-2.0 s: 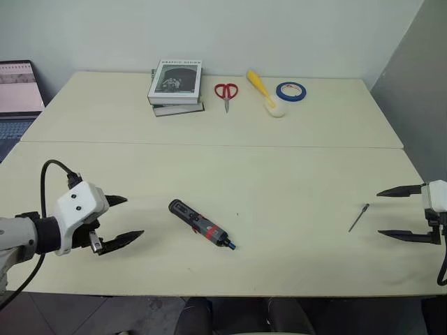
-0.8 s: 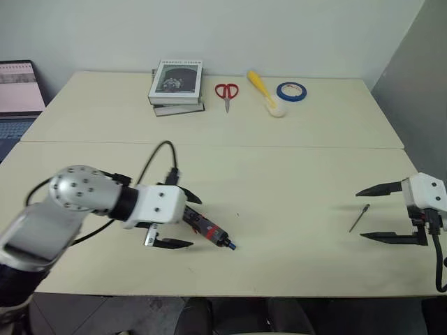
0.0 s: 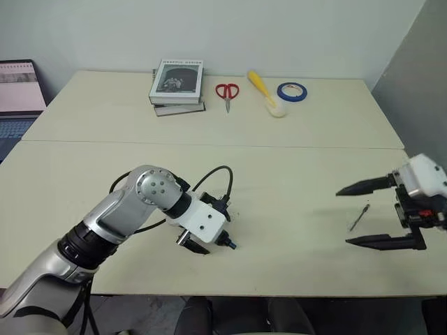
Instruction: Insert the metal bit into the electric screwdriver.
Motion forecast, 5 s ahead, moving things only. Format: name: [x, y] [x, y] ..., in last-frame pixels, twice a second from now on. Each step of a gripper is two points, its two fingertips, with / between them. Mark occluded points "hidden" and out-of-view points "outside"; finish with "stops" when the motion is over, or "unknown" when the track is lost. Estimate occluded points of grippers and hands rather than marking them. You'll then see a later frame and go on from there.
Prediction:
black and red electric screwdriver: [202, 224] [202, 224] [202, 224] [202, 224] [202, 224] [206, 223] [234, 191] [252, 161] [242, 166] [234, 168] [232, 170]
left gripper: [230, 221]/[210, 253] [231, 223]/[211, 253] [228, 217]/[209, 246] [231, 220]/[214, 248] [233, 223]/[217, 249] [228, 231]/[221, 244] [253, 184]/[254, 198] [263, 137]/[274, 149] [246, 142]/[259, 151] [233, 144]/[248, 151] [229, 147]/[245, 154]
right gripper: [335, 194]/[345, 241] [342, 203]/[358, 256] [344, 207]/[361, 261] [345, 208]/[361, 262] [345, 208]/[360, 261] [345, 207]/[360, 261] [342, 200]/[355, 253] [321, 177]/[325, 224] [305, 161]/[302, 204] [305, 160]/[302, 203] [317, 162]/[313, 201]

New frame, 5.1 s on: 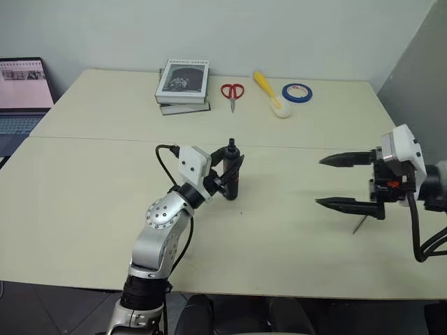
black and red electric screwdriver: [231, 170] [237, 172] [241, 174] [240, 174] [237, 171] [233, 168] [229, 166] [230, 166] [233, 168] [228, 162] [230, 162]
metal bit: [360, 218] [360, 218] [360, 218] [360, 218] [352, 209] [342, 198] [326, 180] [298, 141] [280, 112] [262, 98] [240, 92]
left gripper: [228, 147]/[244, 155] [235, 148]/[251, 156] [241, 150]/[256, 159] [240, 150]/[256, 159] [237, 148]/[252, 157] [232, 145]/[247, 153] [228, 142]/[243, 150] [227, 142]/[243, 149] [230, 144]/[246, 152] [223, 139]/[241, 144] [225, 139]/[242, 144]
right gripper: [319, 162]/[315, 200] [360, 186]/[361, 221] [355, 196]/[376, 224] [353, 202]/[379, 227] [347, 198]/[365, 215] [340, 191]/[349, 200] [328, 179]/[329, 181] [298, 148]/[298, 151] [277, 124]/[276, 127] [259, 111]/[257, 115] [237, 106]/[236, 110]

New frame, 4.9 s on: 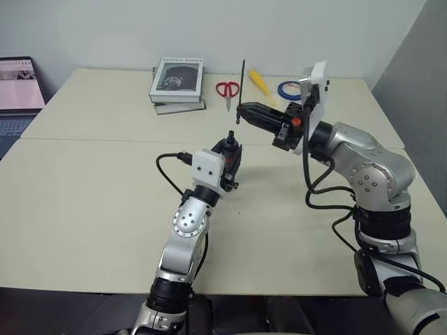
metal bit: [241, 92] [237, 93] [234, 93] [233, 99] [231, 103] [231, 103] [232, 103] [232, 104] [230, 104] [232, 101] [234, 103]
right gripper: [237, 106]/[237, 110] [235, 106]/[234, 110] [233, 106]/[232, 110] [232, 111]/[231, 115] stops

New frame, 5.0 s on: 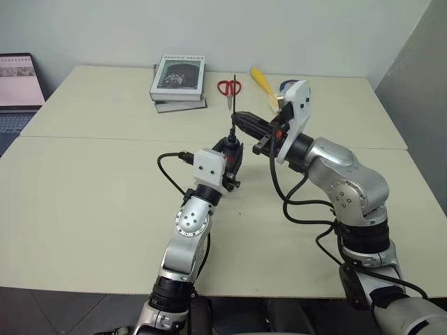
right gripper: [232, 114]/[231, 118] [231, 115]/[230, 119] [232, 116]/[231, 120] [232, 116]/[231, 119] [235, 117]/[234, 121] [237, 119]/[237, 122] [237, 119]/[236, 122] [237, 119]/[236, 122] [231, 117]/[224, 133] [230, 113]/[225, 123] [231, 111]/[230, 116]

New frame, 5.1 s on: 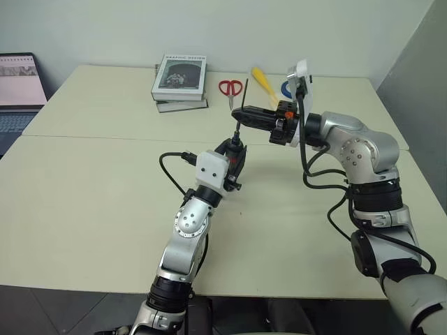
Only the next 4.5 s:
black and red electric screwdriver: [233, 162] [233, 162] [233, 162] [233, 161] [232, 154] [229, 142] [228, 166] [230, 170] stops
metal bit: [242, 106] [240, 110] [241, 110] [240, 110] [247, 105] [269, 108] [279, 168] [279, 180] stops
left gripper: [230, 139]/[247, 145] [230, 139]/[247, 146] [230, 139]/[247, 146] [230, 138]/[247, 144] [232, 132]/[248, 140] [238, 124]/[249, 139] [243, 159]/[243, 176] [243, 157]/[242, 179] [210, 149]/[215, 177] [163, 154]/[178, 183]
right gripper: [232, 111]/[231, 114] [231, 115]/[230, 119] [230, 116]/[228, 125] [232, 115]/[224, 139] [251, 121]/[241, 150] [294, 143]/[285, 177] [309, 163]/[303, 202] [313, 163]/[304, 200] [321, 161]/[312, 198] [330, 163]/[322, 200]

